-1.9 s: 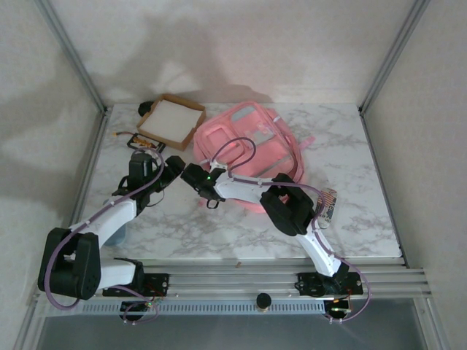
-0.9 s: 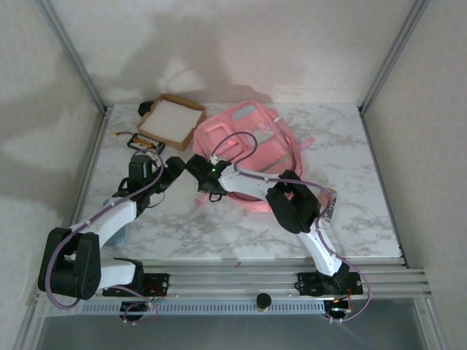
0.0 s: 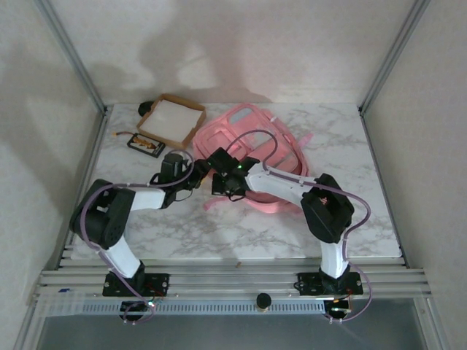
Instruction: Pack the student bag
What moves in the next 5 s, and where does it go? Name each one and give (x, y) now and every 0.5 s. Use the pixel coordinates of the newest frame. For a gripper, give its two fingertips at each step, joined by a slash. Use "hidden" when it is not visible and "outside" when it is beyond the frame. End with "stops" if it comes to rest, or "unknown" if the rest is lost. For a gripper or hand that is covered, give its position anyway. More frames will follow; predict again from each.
pink backpack: (251, 155) (253, 155) (249, 152) (247, 152) (247, 152) (246, 152) (241, 152) (235, 152) stops
robot's left gripper: (207, 174)/(212, 166) (215, 172)/(215, 172) (208, 164)/(208, 164) (197, 170)/(203, 159) (224, 195)/(229, 186) (232, 192)/(233, 191) (218, 184)/(218, 184) (198, 172)/(198, 172) (190, 176)/(197, 168) (198, 184)/(204, 176) (206, 190)/(214, 180)
robot's right gripper: (221, 191)/(221, 191) (231, 194)/(231, 194) (251, 198)/(251, 198) (243, 202)/(243, 202) (241, 203)/(241, 203) (242, 203)/(242, 203) (253, 205)/(253, 205) (262, 204)/(262, 204) (235, 206)/(245, 205) (230, 202)/(240, 200) (235, 203)/(237, 202)

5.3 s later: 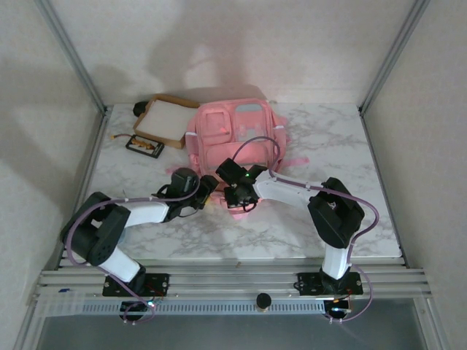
pink backpack: (236, 152) (232, 152) (229, 152) (228, 154) (228, 154) (226, 153) (225, 153) (225, 153) (224, 153) (226, 155) (223, 174)
robot's left gripper: (210, 195)/(217, 184) (204, 186)/(204, 186) (175, 176)/(180, 169) (192, 201)/(201, 183) (200, 198)/(201, 194) (188, 192)/(188, 192) (174, 189)/(182, 177) (203, 167)/(217, 159) (215, 177)/(229, 172) (204, 170)/(218, 165) (219, 166)/(235, 163)
robot's right gripper: (236, 202)/(237, 202) (252, 195)/(253, 195) (254, 191)/(255, 191) (246, 196)/(247, 196) (247, 196)/(248, 196) (267, 181)/(268, 181) (264, 165)/(278, 165) (260, 159)/(273, 162) (261, 139)/(271, 143) (264, 147)/(265, 147) (262, 165)/(262, 166)

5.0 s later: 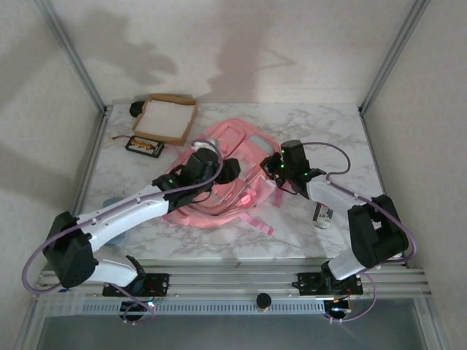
robot's left gripper: (220, 166)/(236, 164) (247, 193)/(257, 191) (248, 189)/(259, 185) (252, 187)/(256, 185) (254, 184)/(254, 184) (237, 194)/(237, 194) (248, 184)/(257, 182) (252, 185)/(265, 184) (249, 180)/(261, 180) (242, 184)/(251, 184) (231, 180)/(239, 179)
robot's right gripper: (261, 165)/(262, 165) (261, 162)/(261, 163) (261, 161)/(261, 162) (264, 162)/(264, 162) (265, 160)/(265, 160) (268, 158)/(268, 159) stops

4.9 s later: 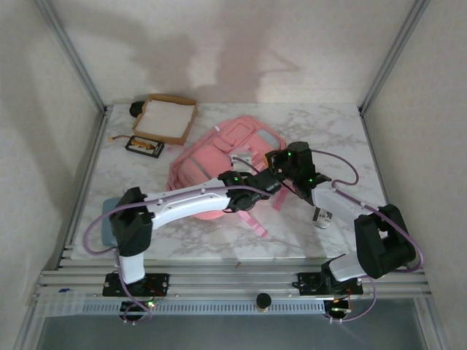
pink backpack: (225, 167) (225, 167) (225, 167) (225, 167) (225, 167) (226, 167) (227, 166) (232, 163) (233, 163) stops
robot's left gripper: (236, 181)/(243, 180) (233, 178)/(246, 176) (240, 168)/(252, 166) (237, 170)/(248, 168) (238, 172)/(246, 171) (243, 171)/(245, 170) (237, 177)/(239, 177) (222, 188)/(222, 188) stops
robot's right gripper: (266, 156)/(266, 156) (266, 155)/(266, 156) (266, 156)/(266, 156) (266, 156)/(266, 157) (266, 156)/(266, 157) (266, 156)/(266, 157) (268, 155)/(268, 155) (274, 148)/(274, 148) (273, 141)/(281, 158) (240, 181)/(247, 192) (246, 182)/(246, 182)

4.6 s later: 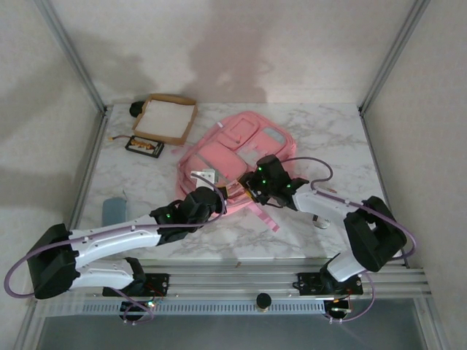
pink backpack: (234, 163) (236, 161) (238, 159) (239, 157) (239, 157) (242, 156) (244, 155) (245, 155) (247, 156) stops
robot's left gripper: (224, 187)/(224, 187) (225, 186)/(225, 186) (225, 189)/(235, 191) (230, 187)/(240, 187) (232, 190)/(239, 188) (236, 187)/(242, 185) (237, 183)/(239, 182) (225, 183)/(227, 182) (209, 175)/(211, 175) (203, 173)/(204, 173) (208, 174)/(209, 174)
robot's right gripper: (241, 183)/(246, 190) (246, 181)/(246, 181) (251, 171)/(251, 171) (251, 169)/(251, 169) (252, 168)/(252, 168) (255, 167)/(255, 167) (256, 165)/(256, 165) (258, 164)/(258, 164) (262, 160)/(262, 160) (271, 149)/(278, 157) (234, 172)/(253, 166)

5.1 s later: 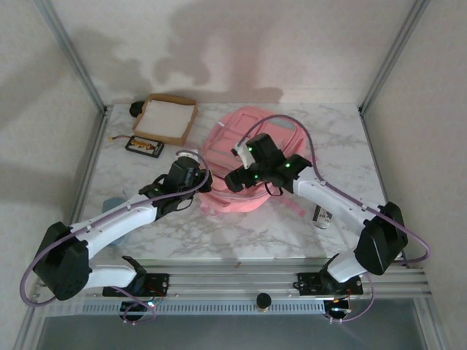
pink backpack: (249, 158) (250, 159) (250, 160) (252, 166) (254, 165) (252, 166) (246, 167) stops
robot's left gripper: (209, 174)/(209, 174) (209, 174)/(209, 174) (204, 171)/(204, 171) (199, 158)/(199, 158) (204, 151)/(205, 151) (198, 156)/(199, 156) (189, 164)/(190, 164) (181, 172)/(181, 172) (192, 160)/(192, 160) (197, 151)/(200, 149) (162, 165)/(183, 152)
robot's right gripper: (230, 180)/(248, 168) (227, 184)/(237, 163) (233, 168)/(234, 167) (251, 167)/(251, 166) (252, 172)/(261, 152) (210, 183)/(223, 160) (209, 180)/(214, 170) (203, 174)/(204, 170) (227, 171)/(227, 168) (229, 166)/(231, 161) (225, 175)/(242, 155)

